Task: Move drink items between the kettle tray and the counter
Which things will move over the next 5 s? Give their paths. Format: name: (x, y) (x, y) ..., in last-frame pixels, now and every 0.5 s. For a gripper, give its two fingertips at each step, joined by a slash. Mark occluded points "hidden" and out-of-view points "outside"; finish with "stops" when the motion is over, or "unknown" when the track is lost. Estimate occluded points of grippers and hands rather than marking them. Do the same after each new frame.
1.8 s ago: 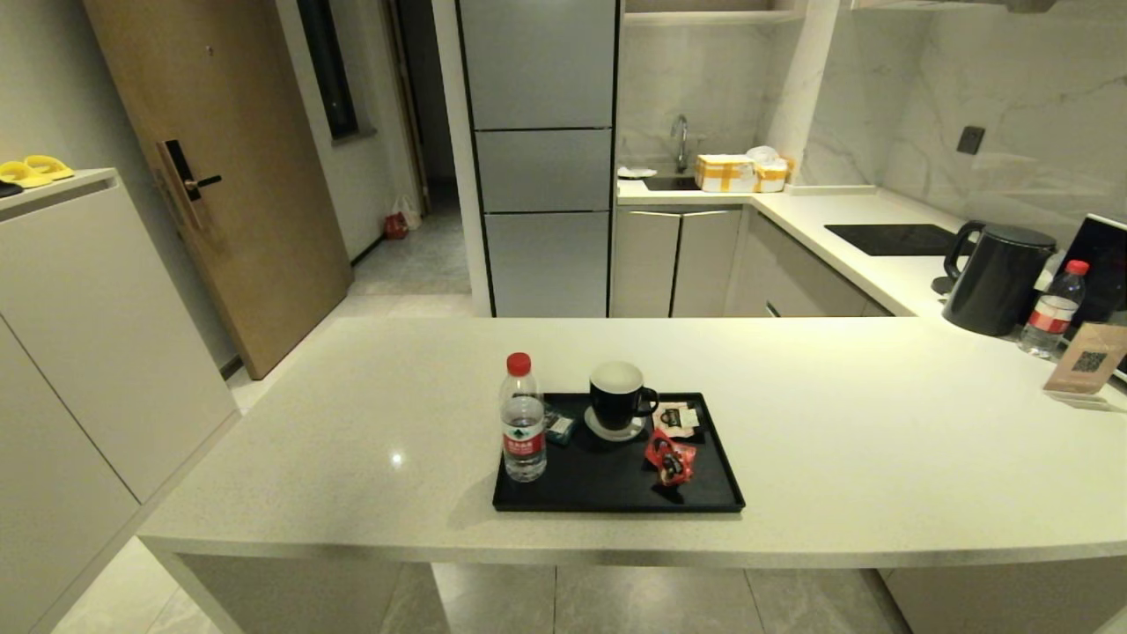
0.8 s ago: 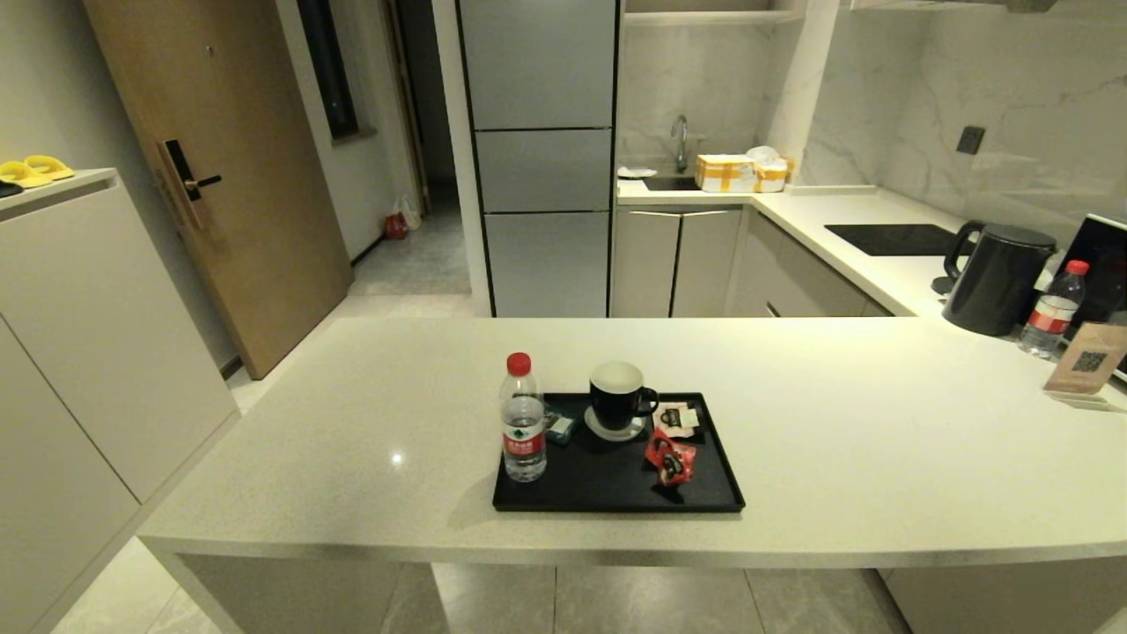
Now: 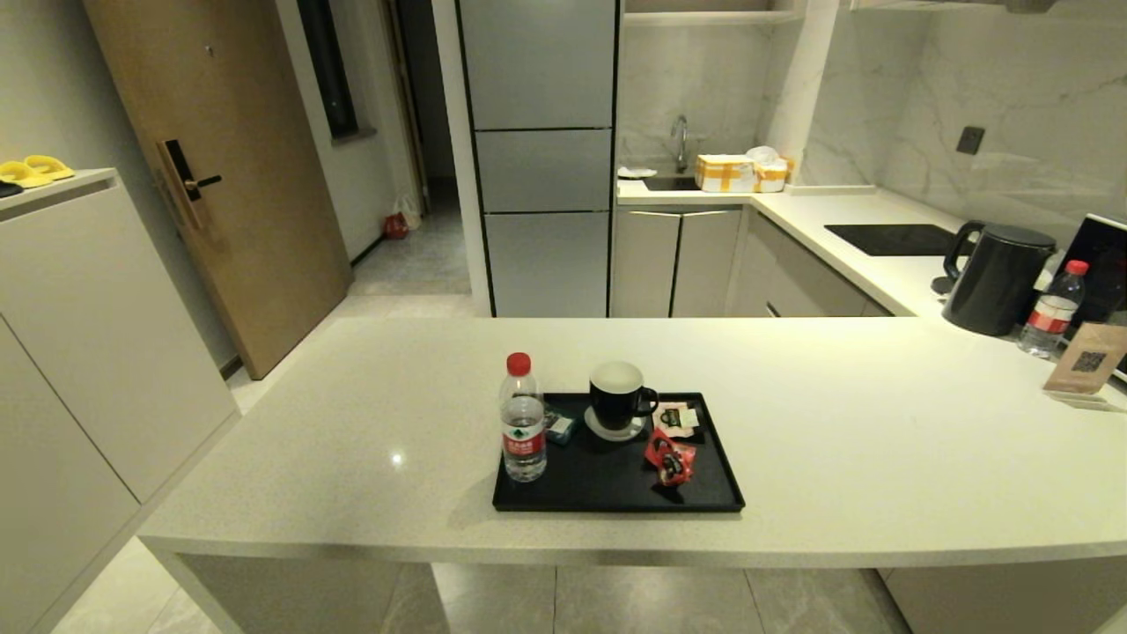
robot's right gripper: outside (1019, 552)/(1022, 554) (833, 444)/(842, 448) (710, 438)/(756, 451) (686, 450)/(746, 466) (674, 442)/(735, 457) (663, 444)/(727, 457) (673, 471)/(742, 477) (660, 467)/(723, 470) stops

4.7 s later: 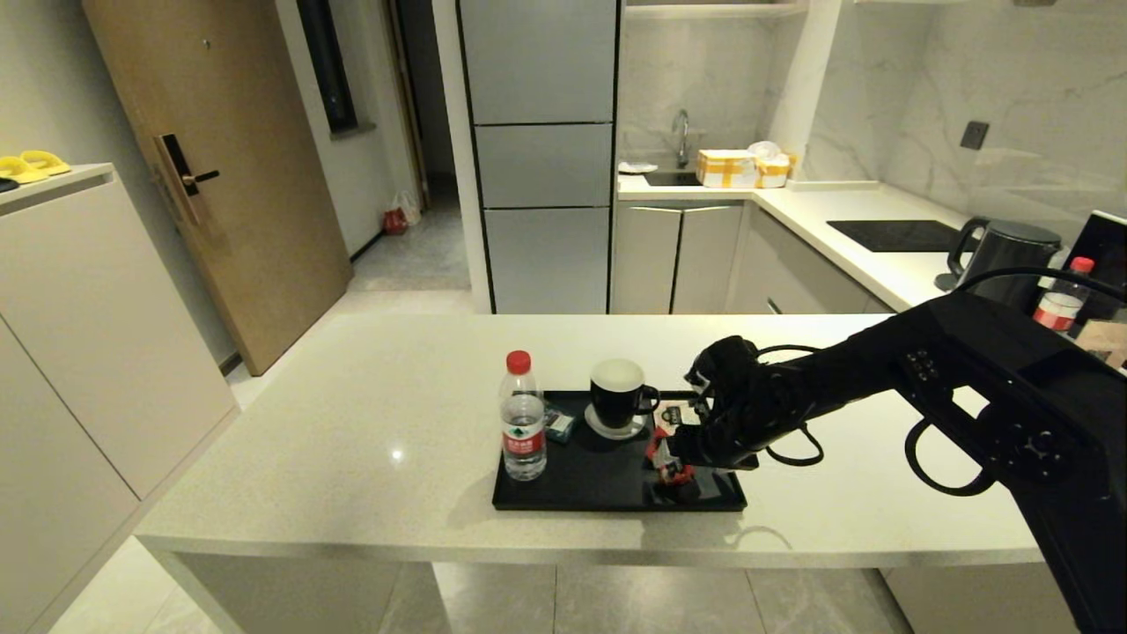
small red snack packet: (673, 468) (673, 468) (678, 465) (683, 461) (713, 450) (805, 427) (831, 460) stops
robot's right gripper: (657, 458)/(718, 461) (660, 460)/(718, 462) (685, 461)/(695, 462) (690, 462)/(691, 462) (702, 437)/(704, 437) (807, 420)/(809, 421) (819, 438)/(853, 452) (817, 405)/(878, 428) (853, 391)/(940, 420) (909, 419)/(963, 434) outside

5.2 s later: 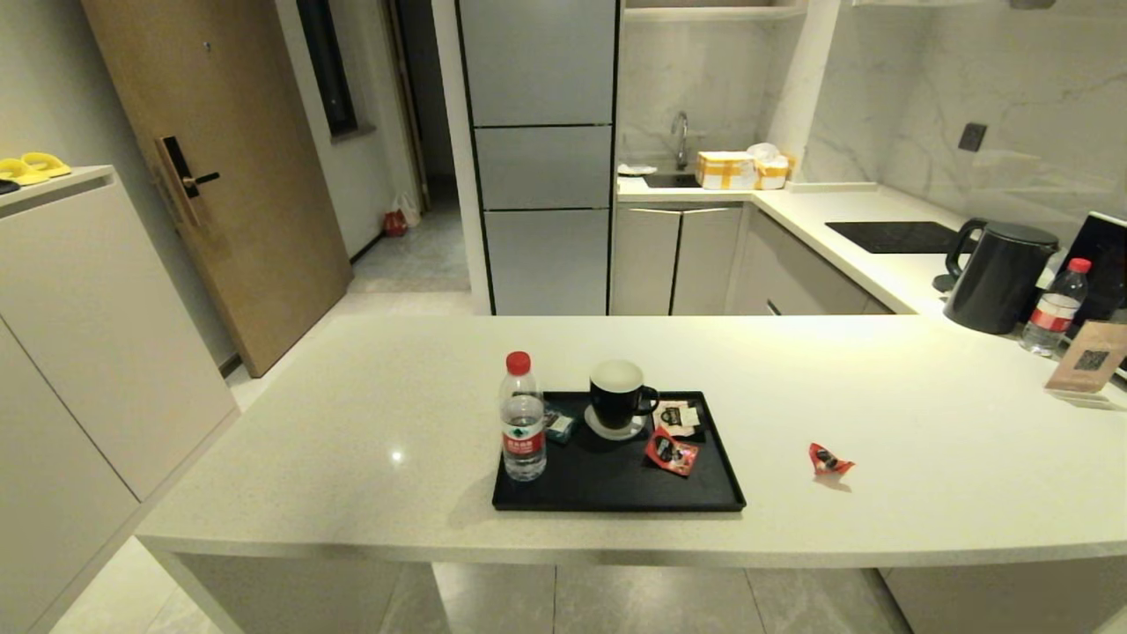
clear water bottle with red cap: (523, 421) (523, 421) (523, 421) (523, 421) (523, 421) (523, 421) (523, 421) (523, 421) (523, 421) (520, 420) (509, 401)
robot's left gripper: outside outside outside outside (75, 543)/(79, 545) (377, 510)/(378, 511) (475, 456)/(497, 469) (494, 423)/(540, 442) (493, 410)/(547, 430) (503, 406)/(552, 423) (507, 392)/(537, 400)

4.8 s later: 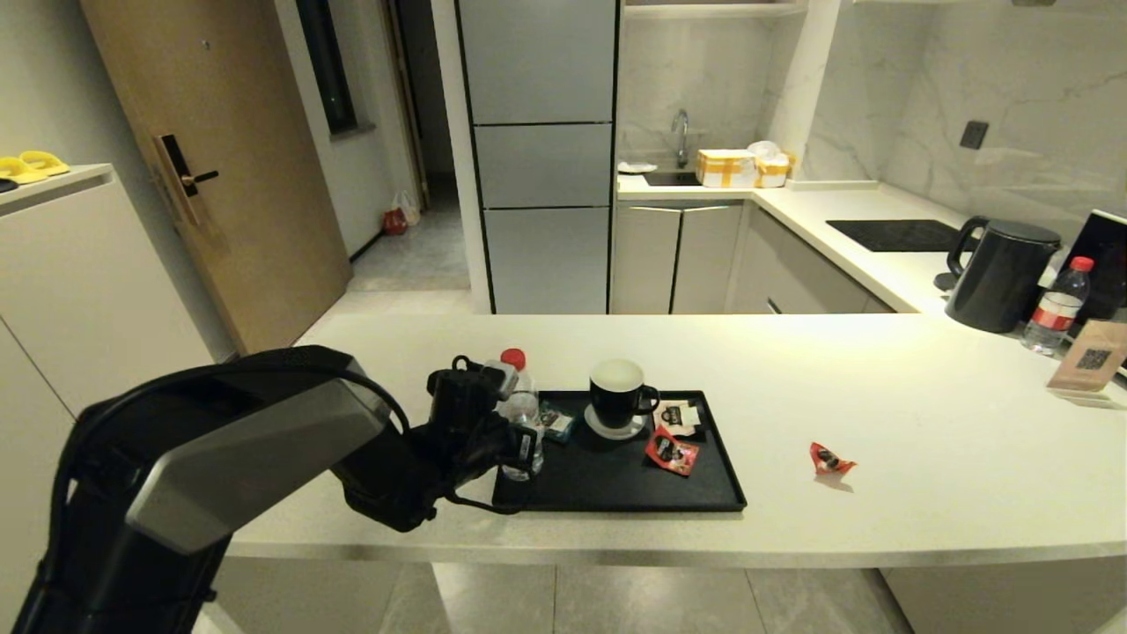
clear water bottle with red cap: (518, 419) (494, 379) (453, 404) (447, 415) stops
robot's left gripper: (511, 409)/(543, 419) (483, 369)/(515, 374) (441, 398)/(473, 401) (442, 418)/(473, 422) (434, 421)/(480, 426) (426, 423)/(484, 429) (383, 407)/(456, 415) (319, 433)/(374, 440) (77, 507)/(83, 506) outside outside

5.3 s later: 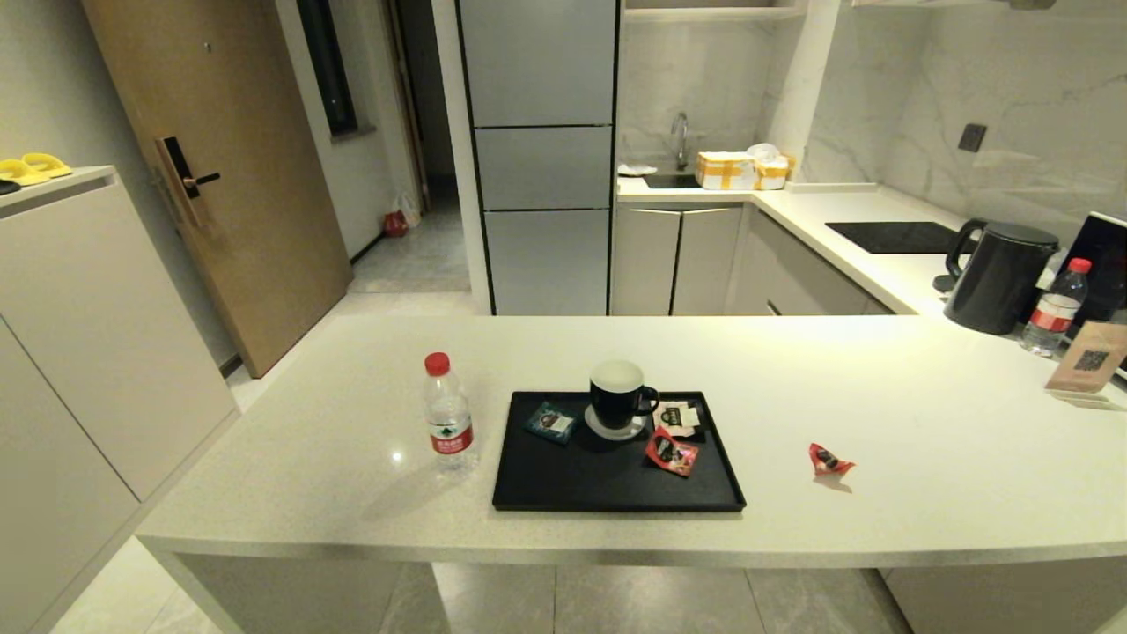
robot's right gripper: outside outside outside outside outside outside outside outside (969, 507)/(972, 508) (849, 458)/(872, 464) (813, 453)/(867, 468)

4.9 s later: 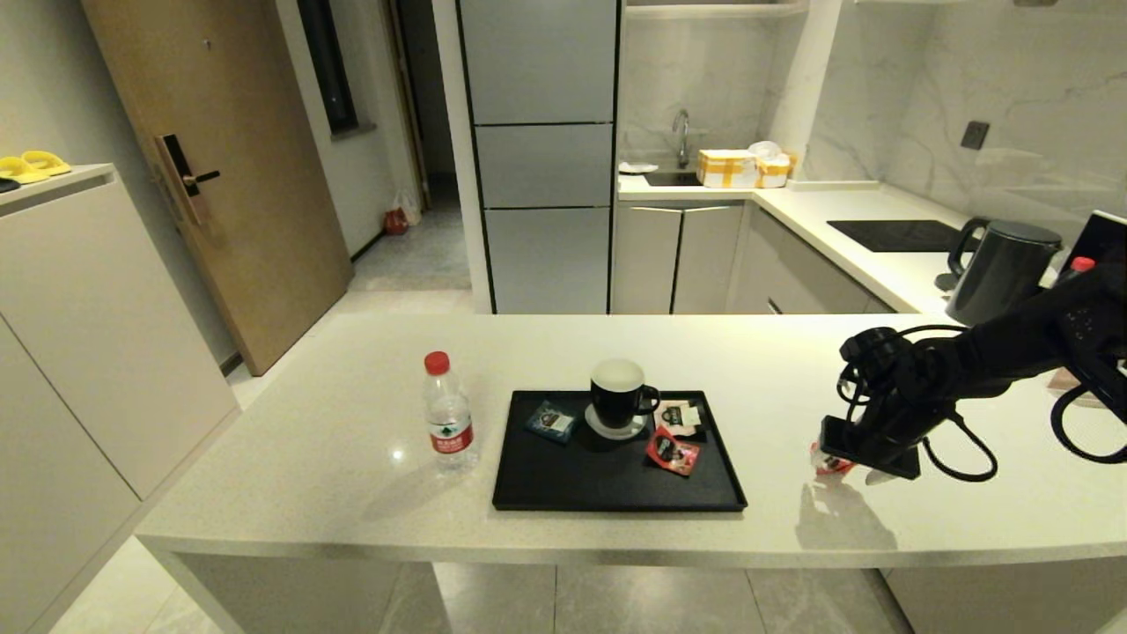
small red snack packet: (831, 460) (831, 460) (832, 461) (833, 454) (783, 425) (712, 432) (698, 459) (701, 486) stops
robot's right gripper: (815, 456)/(866, 470) (806, 450)/(870, 468) (813, 447)/(858, 460) (836, 456)/(838, 456) (785, 410)/(787, 410) (708, 430)/(710, 430) (695, 444)/(700, 444) (673, 440)/(717, 439) (764, 383)/(807, 389) outside outside

